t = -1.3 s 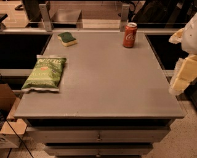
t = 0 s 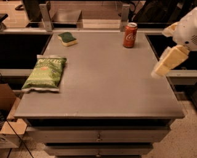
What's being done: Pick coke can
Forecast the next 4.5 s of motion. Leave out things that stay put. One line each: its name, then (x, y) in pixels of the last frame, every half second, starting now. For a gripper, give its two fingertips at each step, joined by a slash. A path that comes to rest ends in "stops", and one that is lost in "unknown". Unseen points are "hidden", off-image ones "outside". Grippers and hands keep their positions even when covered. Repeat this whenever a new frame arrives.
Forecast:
red coke can: (130, 35) (130, 35) (130, 35) (130, 35) (130, 35) (130, 35) (130, 35) (130, 35) (129, 33) (128, 31)
robot gripper: (154, 75)/(163, 33) (145, 63)/(158, 29) (136, 51)/(153, 25) (133, 47)/(151, 24) (129, 44)/(148, 23) (119, 39)/(137, 24) (114, 36)/(128, 24) (116, 36)/(127, 26) (119, 33)/(125, 25) (120, 30)/(124, 24)

